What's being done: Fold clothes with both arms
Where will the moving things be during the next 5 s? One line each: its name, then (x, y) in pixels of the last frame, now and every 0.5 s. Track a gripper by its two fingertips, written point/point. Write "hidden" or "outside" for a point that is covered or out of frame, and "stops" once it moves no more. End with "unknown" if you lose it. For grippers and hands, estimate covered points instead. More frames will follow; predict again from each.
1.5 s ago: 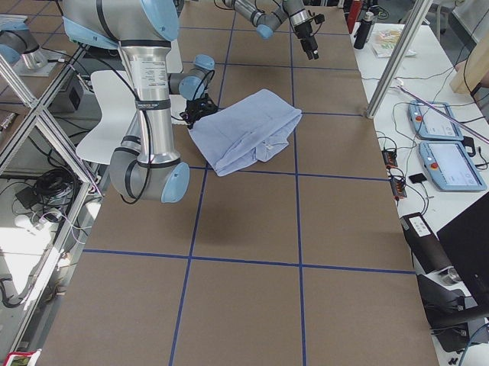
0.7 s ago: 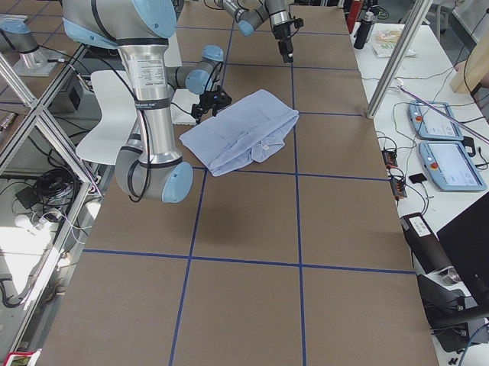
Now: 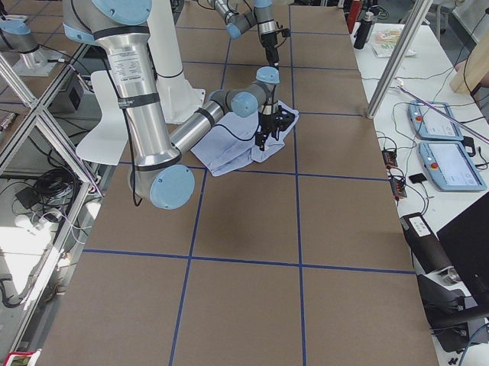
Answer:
robot's left gripper: (273, 70)/(277, 72) (266, 73)/(271, 75) (261, 70)/(266, 73) (258, 76)/(261, 80) (258, 86)/(261, 91) (258, 90)/(261, 94) (259, 93)/(260, 94) (265, 88)/(265, 88) (259, 89)/(262, 91) (248, 93)/(253, 96) (245, 96)/(248, 99)
robot's right gripper: (271, 137)/(260, 149) (295, 145)/(285, 159) (301, 148)/(292, 163) (301, 150)/(295, 166) (302, 151)/(297, 167) stops

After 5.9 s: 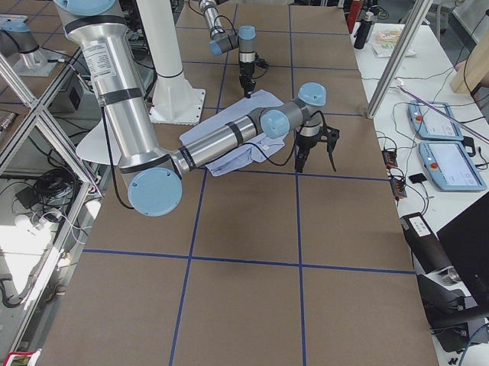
light blue shirt: (241, 131) (241, 131) (256, 124) (272, 116) (282, 112) stops
robot's left gripper: (246, 98)/(248, 99) (249, 98)/(249, 98) (265, 92)/(265, 92) (301, 89)/(301, 89) (321, 82)/(322, 83) (308, 65)/(311, 67) (290, 47)/(290, 49) (285, 42)/(284, 45) (280, 40)/(277, 42) stops
robot's right gripper: (306, 154)/(300, 171) (306, 157)/(299, 174) (306, 157)/(299, 174) (306, 155)/(300, 172) (303, 146)/(297, 163) (290, 125)/(285, 141) (272, 112)/(269, 125) (264, 103)/(262, 114) (251, 106)/(252, 117) (243, 111)/(247, 120) (241, 116)/(246, 125)

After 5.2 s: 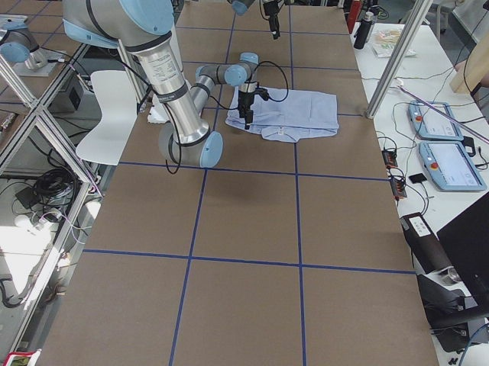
robot's right gripper: (241, 121)/(247, 129) (237, 128)/(243, 136) (244, 126)/(249, 134) (258, 118)/(263, 127) (264, 117)/(269, 125) (269, 111)/(274, 119) (266, 119)/(272, 127) (266, 129)/(272, 137) (262, 134)/(268, 142) (264, 129)/(266, 138) (258, 117)/(248, 126)

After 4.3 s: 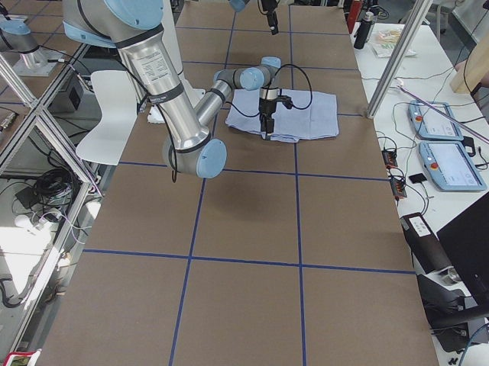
robot's right gripper: (262, 133)/(268, 141) (262, 121)/(258, 131) (252, 114)/(239, 122) (248, 114)/(232, 118) (247, 116)/(231, 121) (241, 119)/(225, 123) (240, 120)/(224, 124) (241, 121)/(226, 125) (240, 121)/(226, 125) (236, 123)/(229, 125) (233, 122)/(233, 122)

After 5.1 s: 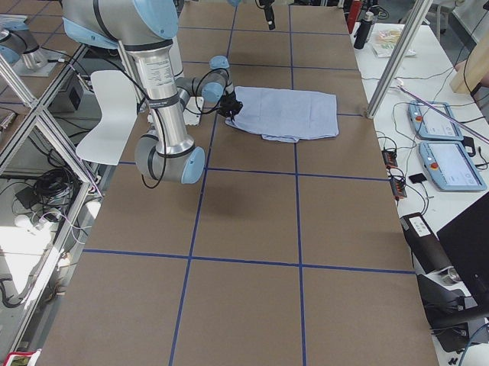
light blue shirt: (283, 113) (283, 113) (283, 113) (283, 113) (283, 113) (281, 111) (278, 110) (285, 110) (293, 111) (300, 111) (302, 112)
robot's left gripper: (273, 31)/(272, 32) (262, 48)/(265, 48) (241, 73)/(247, 75) (240, 85)/(246, 88) (239, 90)/(243, 93) (237, 91)/(237, 92) (239, 76)/(239, 76) (267, 72)/(267, 72) (289, 73)/(289, 73) (309, 81)/(309, 81) (317, 86)/(318, 86)
robot's right gripper: (233, 121)/(233, 121) (233, 120)/(233, 120) (233, 122)/(233, 122) (233, 120)/(232, 120) (233, 119)/(233, 119) (234, 118)/(233, 118) (238, 113)/(237, 113) (264, 107)/(263, 107) (294, 108)/(293, 108) (314, 113)/(313, 113) (322, 121)/(320, 122)

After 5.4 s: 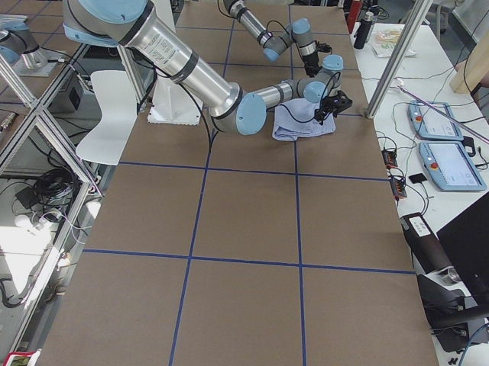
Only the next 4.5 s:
robot's left gripper: (315, 85)/(322, 87) (309, 81)/(316, 82) (301, 91)/(301, 91) (287, 92)/(287, 92) (277, 90)/(277, 90) (278, 76)/(278, 76) (280, 49)/(280, 49) (285, 26)/(285, 26) (288, 10)/(285, 13) outside/(285, 1)
robot's right gripper: (332, 118)/(321, 125) (338, 118)/(323, 127) (337, 131)/(324, 142) (341, 135)/(328, 146) (343, 136)/(329, 148) (340, 137)/(326, 149) (334, 157)/(322, 172) (309, 193)/(302, 214) (291, 224)/(292, 249) (282, 237)/(285, 263)

